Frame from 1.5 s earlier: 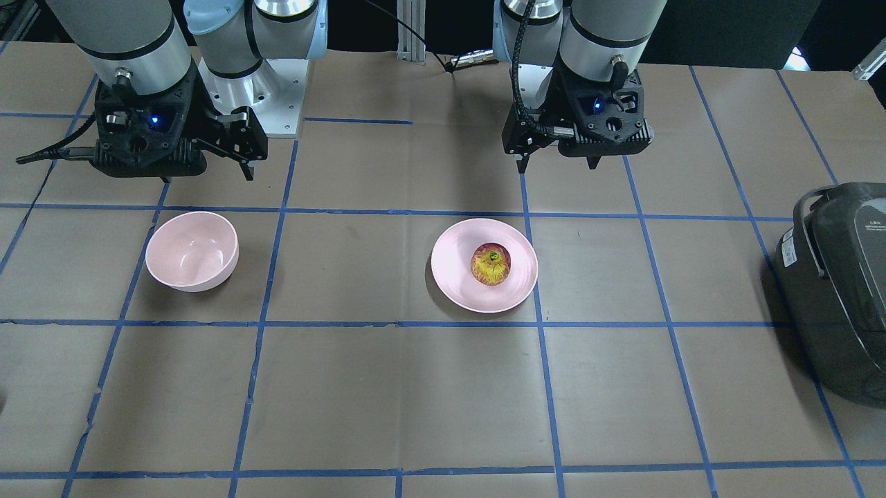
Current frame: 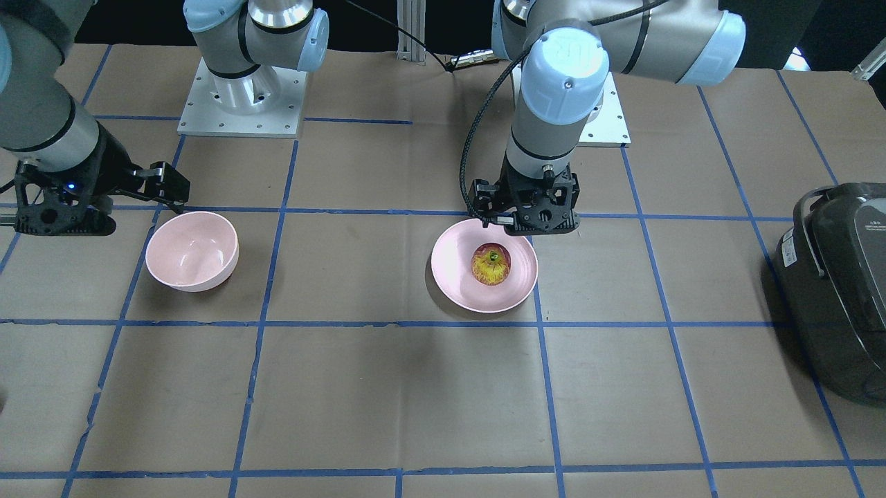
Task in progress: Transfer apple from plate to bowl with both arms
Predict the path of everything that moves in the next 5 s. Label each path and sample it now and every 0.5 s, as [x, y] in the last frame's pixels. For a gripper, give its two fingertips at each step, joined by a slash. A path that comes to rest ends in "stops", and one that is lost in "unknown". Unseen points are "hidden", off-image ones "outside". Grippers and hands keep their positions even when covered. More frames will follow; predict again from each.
red-yellow apple: [490, 263] [490, 263] [490, 263] [489, 260] [483, 244] [478, 231] [472, 222] [467, 213] [426, 227] [385, 242] [357, 254]
pink bowl: [191, 250] [191, 250] [191, 250] [198, 251] [237, 256] [274, 260] [304, 259] [334, 259] stops
robot's left gripper: [542, 220]/[487, 224] [514, 257]/[466, 259] [504, 264]/[457, 265] [498, 267]/[462, 268] [503, 252]/[463, 253] [501, 222]/[457, 223] [494, 210]/[449, 211] [488, 207]/[443, 208] [473, 211]/[429, 216] [416, 236]/[374, 244] [363, 245]/[323, 252]
robot's right gripper: [181, 209]/[116, 209] [170, 243]/[114, 242] [175, 252]/[124, 251] [173, 246]/[148, 246] [169, 248]/[167, 248] [248, 256]/[246, 256] [292, 254]/[290, 254] [296, 253]/[294, 253] [303, 255]/[280, 254] [274, 254]/[216, 249] [226, 206]/[160, 197]

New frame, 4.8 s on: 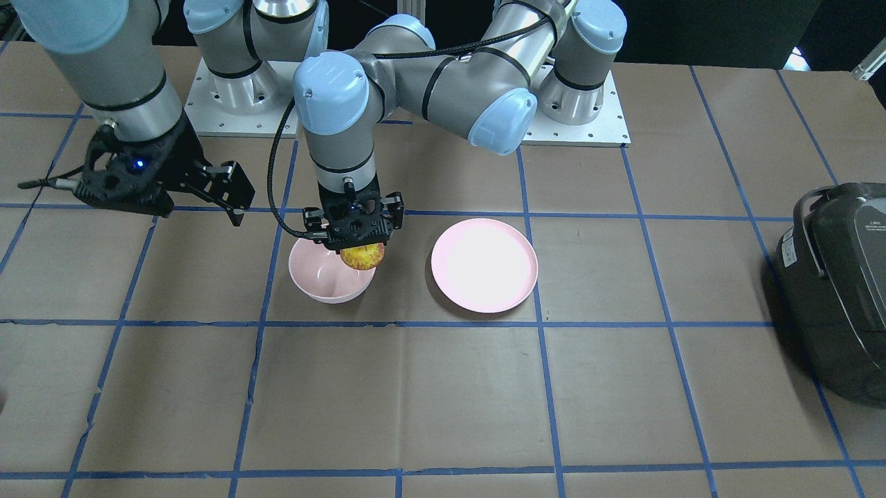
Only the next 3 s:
red-yellow apple: [361, 250] [353, 259] [344, 267] [338, 270] [335, 268] stops
robot's left gripper: [383, 243]/[342, 251] [353, 248]/[314, 256] [355, 247]/[307, 256] [373, 229]/[318, 237] [470, 191]/[410, 195] [575, 167]/[511, 170] [597, 173]/[530, 177]
robot's right gripper: [239, 223]/[176, 215] [206, 202]/[139, 189] [177, 203]/[109, 188] [178, 200]/[111, 187] [229, 193]/[164, 187] [268, 185]/[200, 183] [259, 194]/[189, 190]

